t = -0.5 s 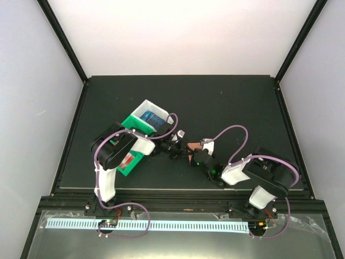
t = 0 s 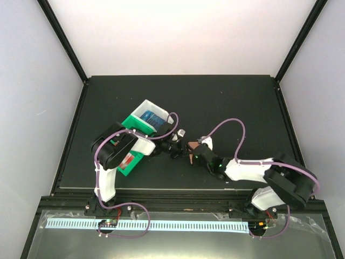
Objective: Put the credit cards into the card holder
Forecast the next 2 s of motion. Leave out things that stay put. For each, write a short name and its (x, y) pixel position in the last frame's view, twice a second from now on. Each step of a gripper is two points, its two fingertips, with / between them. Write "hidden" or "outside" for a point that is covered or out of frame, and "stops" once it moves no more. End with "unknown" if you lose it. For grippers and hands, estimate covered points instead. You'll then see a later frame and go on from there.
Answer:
robot's left gripper: (193, 153)/(194, 152) (186, 150)/(192, 148) (163, 144)/(179, 145) (120, 130)/(138, 133) (97, 135)/(118, 137)
robot's right gripper: (196, 152)/(198, 152) (199, 135)/(210, 135) (208, 141)/(223, 140) (247, 133)/(266, 135) (262, 139)/(283, 142)

